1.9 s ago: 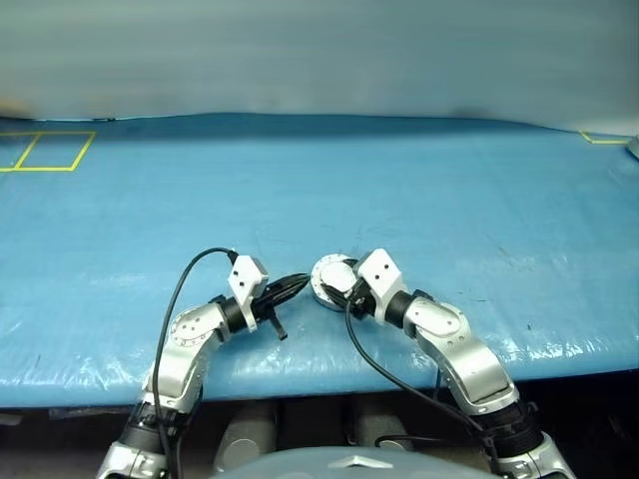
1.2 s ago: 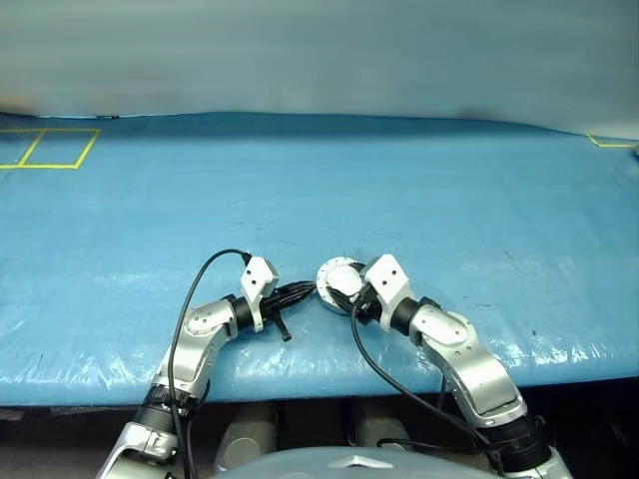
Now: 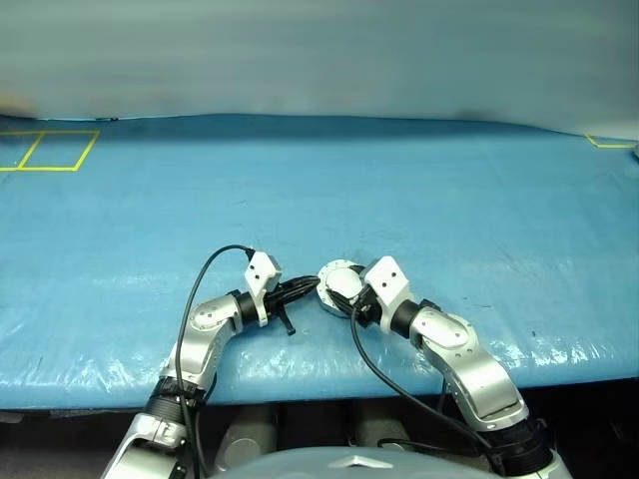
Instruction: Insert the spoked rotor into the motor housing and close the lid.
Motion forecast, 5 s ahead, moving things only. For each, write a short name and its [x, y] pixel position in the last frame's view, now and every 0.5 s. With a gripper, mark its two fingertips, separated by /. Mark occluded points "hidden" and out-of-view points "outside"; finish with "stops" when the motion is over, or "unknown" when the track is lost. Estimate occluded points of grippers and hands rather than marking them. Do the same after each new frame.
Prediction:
round silver lid: [343, 283] [345, 283] [346, 283] [347, 283] [346, 283] [340, 281] [334, 280] [327, 277] [319, 275] [305, 255] [286, 246]
round gray motor housing: [344, 290] [345, 290] [346, 290] [347, 290] [346, 289] [341, 286] [334, 284] [327, 282] [320, 280] [306, 259] [287, 250]
left gripper: [319, 278]/[319, 281] [327, 280]/[327, 283] [328, 281]/[328, 284] [328, 281]/[328, 284] [327, 281]/[327, 284] [320, 282]/[320, 285] [314, 284]/[314, 287] [306, 268]/[306, 271] [293, 252]/[292, 255] [259, 242]/[257, 251] [263, 244]/[266, 259]
right gripper: [326, 289]/[348, 265] [325, 290]/[350, 266] [330, 289]/[357, 270] [370, 278]/[379, 285] [362, 283]/[367, 298] [356, 284]/[359, 300] [350, 284]/[354, 298] [342, 282]/[346, 296] [336, 277]/[340, 291] [325, 256]/[329, 270] [310, 245]/[315, 259]

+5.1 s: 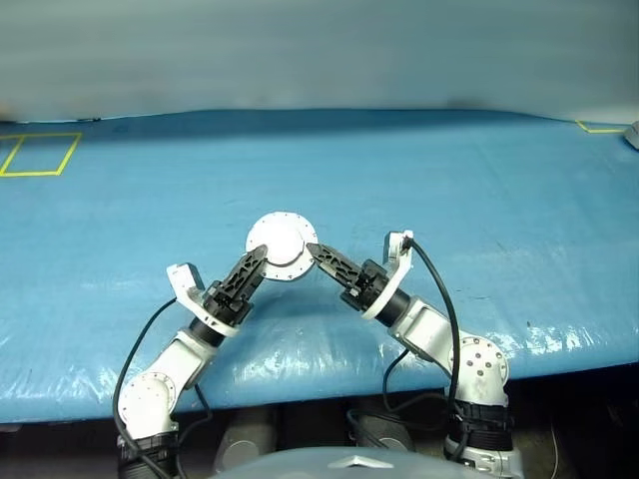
round silver lid: [282, 245] [282, 246] [281, 244] [281, 241] [266, 234] [252, 227] [235, 227] [231, 225] [222, 225] stops
round gray motor housing: [283, 249] [283, 249] [282, 247] [282, 244] [267, 237] [253, 231] [236, 231] [232, 230] [223, 231] stops
left gripper: [266, 244]/[270, 261] [293, 230]/[291, 249] [292, 226]/[290, 245] [291, 222]/[289, 241] [275, 215]/[274, 234] [260, 212]/[259, 229] [242, 211]/[242, 229] [234, 203]/[224, 230] [172, 206]/[147, 227] [255, 235]/[212, 235] [249, 264]/[206, 266]
right gripper: [307, 243]/[313, 257] [306, 244]/[313, 258] [305, 239]/[313, 254] [305, 235]/[313, 250] [313, 233]/[319, 249] [320, 240]/[326, 256] [316, 246]/[321, 262] [314, 248]/[320, 264] [318, 249]/[323, 264] [371, 239]/[401, 236] [392, 267]/[425, 265]

